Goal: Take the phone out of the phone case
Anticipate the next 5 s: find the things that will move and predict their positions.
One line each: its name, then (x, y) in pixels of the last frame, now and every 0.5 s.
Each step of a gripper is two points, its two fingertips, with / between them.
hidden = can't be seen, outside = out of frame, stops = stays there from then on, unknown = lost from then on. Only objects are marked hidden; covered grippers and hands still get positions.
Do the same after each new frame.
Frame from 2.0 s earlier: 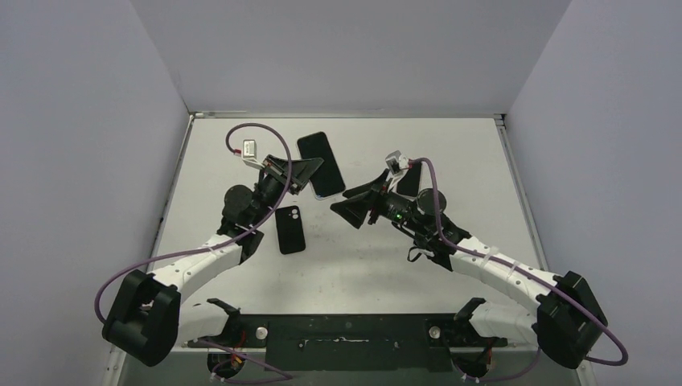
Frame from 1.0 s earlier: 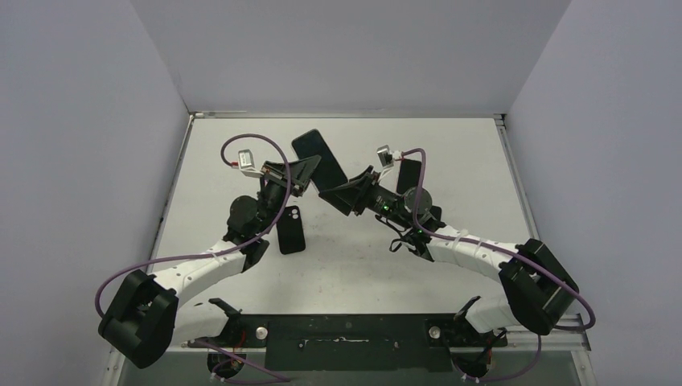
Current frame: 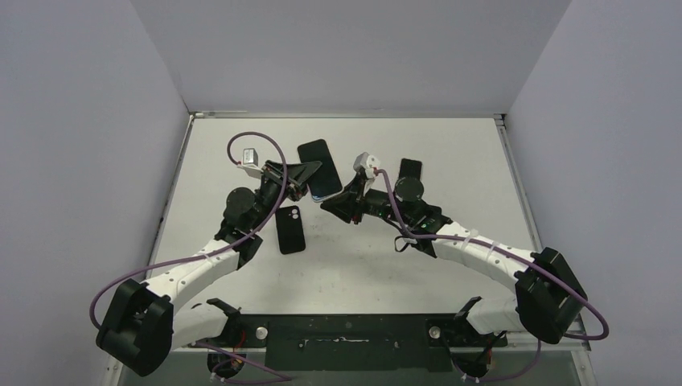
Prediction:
robot's left gripper: (321, 165)/(321, 162) (319, 168)/(319, 167) (326, 175)/(326, 175) (328, 176)/(329, 176) (329, 172)/(328, 172) (329, 167)/(329, 167) (326, 158)/(326, 158) (333, 171)/(333, 171) (321, 172)/(322, 172) (316, 163)/(317, 162) (317, 161)/(318, 160)
robot's right gripper: (322, 203)/(324, 198) (338, 204)/(344, 192) (336, 214)/(339, 194) (332, 213)/(332, 205) (332, 212)/(332, 207) (328, 207)/(329, 202) (330, 193)/(331, 190) (333, 192)/(334, 190) (343, 179)/(357, 169) (336, 192)/(345, 190) (331, 192)/(338, 192)

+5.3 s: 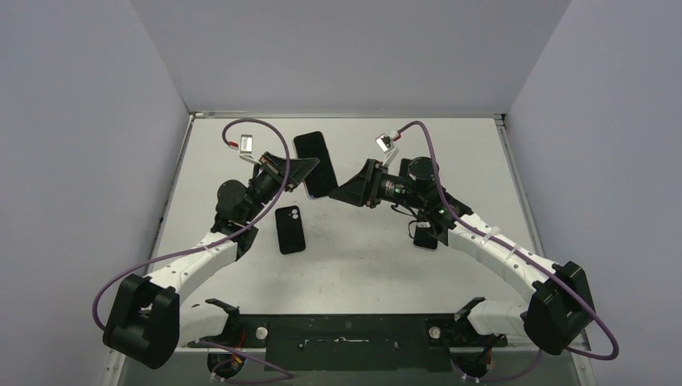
blue phone with black screen: (315, 164) (315, 163) (315, 162) (314, 160) (316, 154) (318, 149) (319, 146) (320, 145) (324, 143) stops
beige phone case: (315, 165) (315, 164) (315, 163) (314, 160) (316, 154) (318, 149) (319, 146) (320, 145) (324, 143) stops
robot's left gripper: (317, 159)/(318, 158) (317, 158)/(318, 157) (318, 157)/(319, 156) (317, 155)/(317, 154) (316, 149)/(316, 148) (323, 150)/(323, 150) (329, 144)/(329, 145) (336, 173)/(343, 178) (311, 175)/(321, 177) (314, 179)/(324, 180) (320, 172)/(327, 172)
robot's right gripper: (331, 193)/(337, 192) (331, 192)/(337, 192) (330, 191)/(336, 191) (330, 187)/(334, 187) (327, 183)/(330, 182) (332, 173)/(333, 171) (328, 166)/(328, 165) (325, 161)/(325, 160) (329, 160)/(329, 160) stops

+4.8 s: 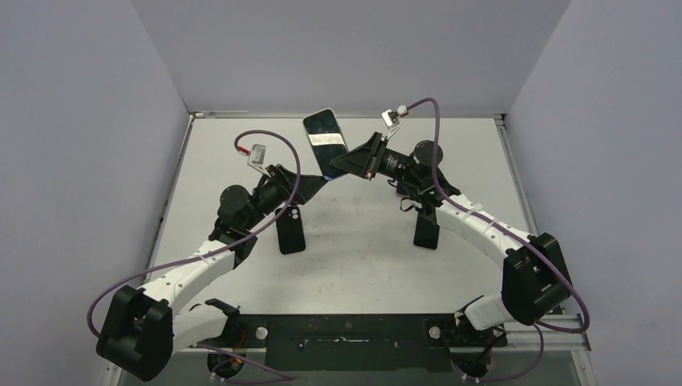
blue phone with black screen: (326, 144) (330, 150) (336, 164) (347, 191) (375, 218) (387, 228) (391, 231) stops
beige phone case: (326, 144) (330, 150) (329, 155) (317, 157) (321, 187) (324, 210) (324, 225) (319, 227) (314, 230) stops
robot's left gripper: (318, 176)/(326, 176) (324, 167)/(328, 167) (330, 166)/(331, 166) (309, 159)/(311, 158) (312, 197)/(314, 196) (322, 227)/(325, 226) (316, 235)/(319, 234) (311, 235)/(314, 234) (296, 237)/(309, 232) (289, 236)/(309, 230) (299, 229)/(319, 224)
robot's right gripper: (330, 161)/(331, 162) (331, 166)/(332, 167) (337, 178)/(338, 178) (346, 214)/(347, 214) (376, 230)/(379, 231) (390, 238)/(392, 239) (389, 237)/(403, 246) (394, 230)/(419, 236) (399, 207)/(430, 208) (403, 188)/(433, 191) (405, 187)/(435, 191)

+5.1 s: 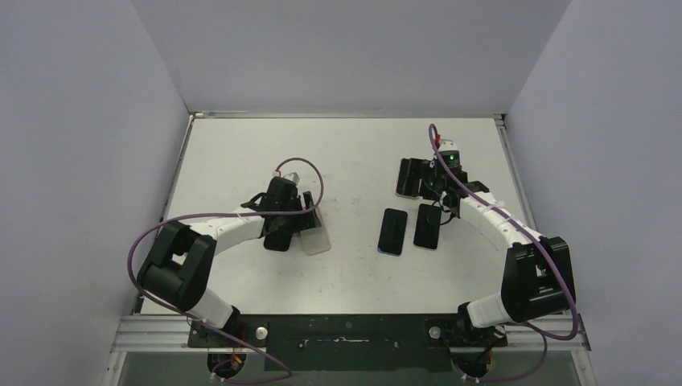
black phone in pink case: (409, 178) (409, 178) (409, 178) (409, 178) (409, 178) (404, 180) (398, 183) (386, 187) (361, 198) (344, 216) (340, 218)
robot's left gripper: (300, 228)/(319, 224) (303, 219)/(323, 217) (335, 218)/(356, 222) (336, 229)/(357, 233) (320, 233)/(343, 236) (319, 225)/(342, 226) (309, 214)/(331, 212) (293, 208)/(314, 203) (292, 204)/(311, 199) (312, 205)/(324, 202) (327, 218)/(330, 217)
robot's right gripper: (405, 187)/(436, 191) (406, 188)/(436, 191) (402, 183)/(431, 186) (399, 179)/(427, 182) (395, 176)/(423, 179) (394, 176)/(422, 180) (397, 179)/(420, 180) (368, 196)/(390, 190) (354, 205)/(367, 184) (340, 231)/(343, 203) (332, 239)/(328, 209)

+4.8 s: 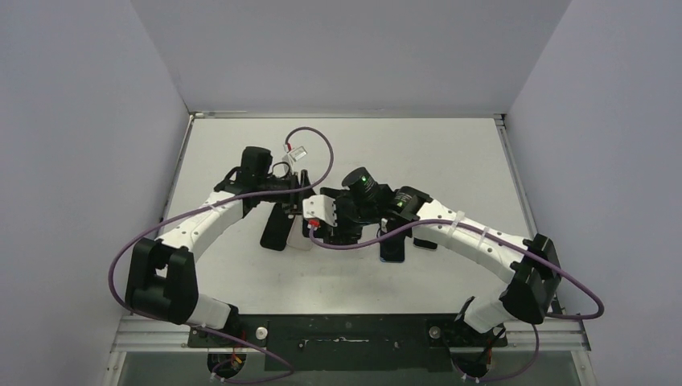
black phone in pink case: (340, 218) (340, 220) (327, 210) (329, 202) (330, 194) (330, 190) (325, 194) (323, 184) (322, 178) stops
robot's left gripper: (322, 213)/(328, 211) (328, 215)/(329, 215) (320, 204)/(321, 203) (326, 193)/(327, 192) (327, 187)/(328, 186) (321, 189)/(328, 187) (331, 194)/(331, 195) (327, 183)/(328, 182) (328, 178)/(328, 177) stops
robot's right gripper: (332, 239)/(330, 209) (331, 237)/(330, 207) (342, 195)/(369, 176) (338, 203)/(355, 207) (341, 189)/(343, 191) (337, 188)/(338, 188) (333, 191)/(333, 190) (331, 213)/(335, 204) (329, 218)/(330, 209) (326, 213)/(327, 209) (328, 211)/(329, 205)

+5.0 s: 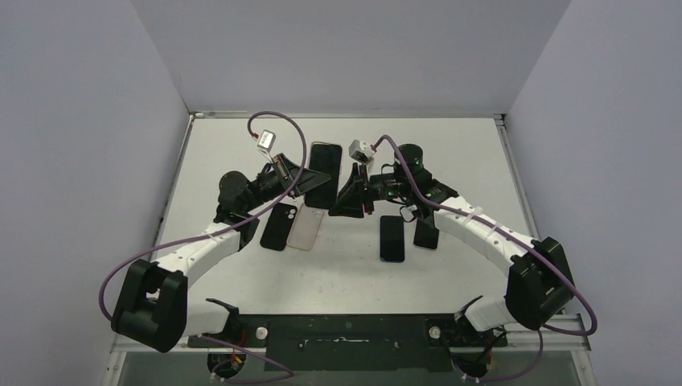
black phone in pink case: (323, 176) (325, 174) (330, 183) (331, 187) (330, 187) (331, 187) (329, 188) (325, 186) (321, 179) (320, 174) (318, 171)
robot's left gripper: (331, 177)/(331, 176) (333, 176)/(333, 175) (337, 182)/(337, 180) (338, 186)/(338, 185) (337, 187)/(337, 187) (338, 187)/(339, 188) (337, 191)/(337, 191) (323, 180)/(324, 179) (319, 172)/(320, 171) (317, 168)/(317, 167) (316, 166)/(316, 165)
robot's right gripper: (328, 211)/(328, 205) (332, 211)/(332, 205) (338, 199)/(341, 191) (350, 194)/(359, 182) (346, 181)/(348, 178) (345, 181)/(345, 179) (344, 187)/(344, 185) (347, 200)/(354, 188) (337, 205)/(345, 199) (329, 199)/(334, 195) (326, 198)/(328, 195)

